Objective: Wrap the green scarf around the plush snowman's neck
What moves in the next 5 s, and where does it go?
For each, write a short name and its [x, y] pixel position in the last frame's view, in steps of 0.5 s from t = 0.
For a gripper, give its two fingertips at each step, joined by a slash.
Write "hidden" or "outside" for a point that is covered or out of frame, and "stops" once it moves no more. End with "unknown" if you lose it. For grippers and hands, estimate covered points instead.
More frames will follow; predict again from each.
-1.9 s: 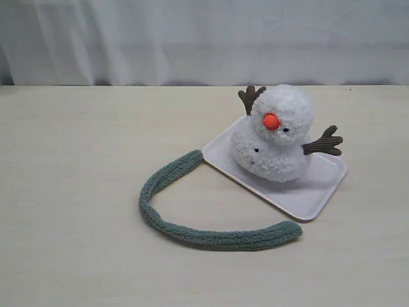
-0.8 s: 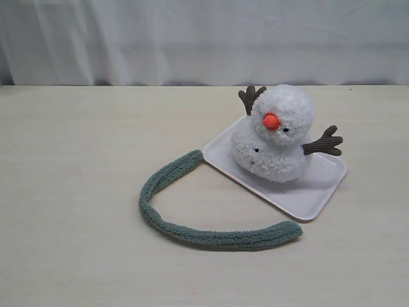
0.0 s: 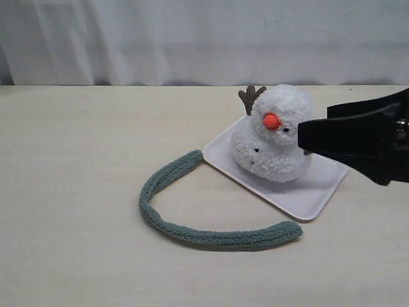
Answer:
green fuzzy scarf: [210, 210] [210, 210] [210, 210] [210, 210] [210, 210] [210, 210] [210, 210] [207, 199] [252, 135] [260, 123] [274, 114]
robot's right gripper: [302, 133]/[328, 118] [229, 158]/[258, 128] [268, 117]/[307, 98] [170, 206]/[200, 181] [152, 234]/[177, 207] [150, 240]/[173, 214] [161, 231]/[166, 224] [165, 198]/[167, 196] [233, 90]/[235, 87] [255, 84]/[256, 81] [296, 66]/[299, 63]

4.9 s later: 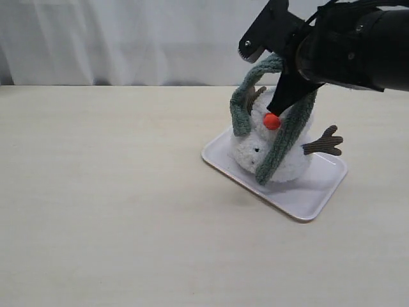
green fuzzy scarf: [273, 114] [277, 116] [276, 119] [278, 121] [278, 121] [276, 122] [281, 124] [288, 126] [290, 129] stops
robot's right gripper: [297, 66]/[299, 64] [310, 82]/[315, 78] [291, 94]/[318, 82] [300, 92]/[330, 82] [306, 109]/[335, 108] [306, 108]/[323, 110] [310, 112]/[316, 112] [321, 101]/[324, 101] [310, 116]/[316, 115] [288, 76]/[319, 77] [224, 109]/[253, 101]

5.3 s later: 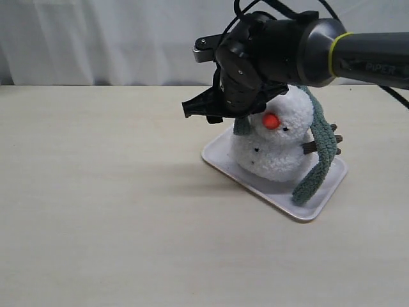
green fuzzy scarf: [291, 131] [291, 131] [289, 134] [288, 137] [287, 139] [288, 138] [282, 136] stops
robot's right gripper: [215, 116]/[242, 110] [224, 120]/[248, 114] [234, 128]/[237, 127] [233, 144]/[236, 143] [243, 167]/[247, 164] [230, 161]/[259, 146] [226, 137]/[258, 120] [290, 49]/[292, 48] [266, 83]/[267, 83] [265, 82]/[266, 81] [264, 76]/[266, 75]

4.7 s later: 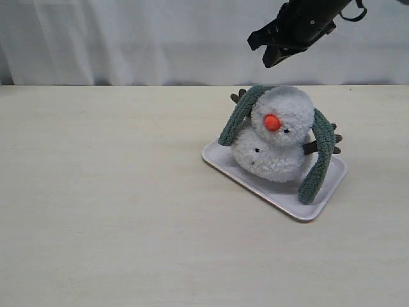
green fuzzy scarf: [281, 136] [281, 136] [281, 136] [281, 137] [281, 139] [284, 144] [284, 145] [284, 145] [284, 146] [276, 146] [272, 146]
robot's right gripper: [265, 64]/[267, 63] [262, 87]/[264, 86] [257, 87]/[258, 87] [252, 89]/[253, 89] [251, 105]/[252, 104] [253, 110]/[255, 110] [255, 63]/[276, 55] [314, 78]/[336, 78] [307, 123]/[326, 125] [290, 129]/[308, 133] [299, 103]/[318, 106]

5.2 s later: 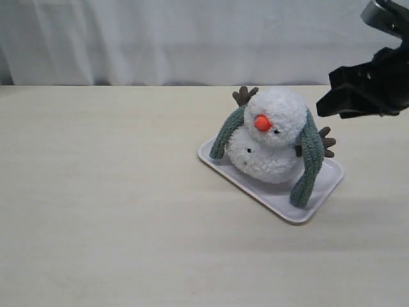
green fuzzy scarf: [272, 146] [272, 146] [272, 146] [267, 145] [263, 144] [263, 151] [262, 150] [262, 148] [265, 155] stops
robot's right gripper: [317, 108]/[340, 112] [302, 181]/[332, 184] [294, 181]/[314, 184] [288, 178]/[291, 179] [273, 168]/[275, 168] [264, 185]/[266, 186] [258, 182]/[262, 184] [228, 199]/[237, 205] [166, 186]/[179, 184] [203, 136]/[229, 127] [204, 56]/[237, 36]

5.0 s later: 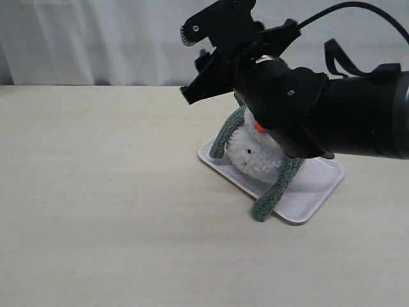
robot's right gripper: [204, 56]/[237, 36] [234, 54]/[266, 41] [158, 123]/[183, 116] [187, 154]/[212, 149] [180, 188]/[204, 177] [201, 193]/[221, 177] [224, 196]/[237, 179] [232, 190]/[235, 185] [217, 201]/[218, 199] [265, 220]/[268, 217] [281, 240]/[296, 224]

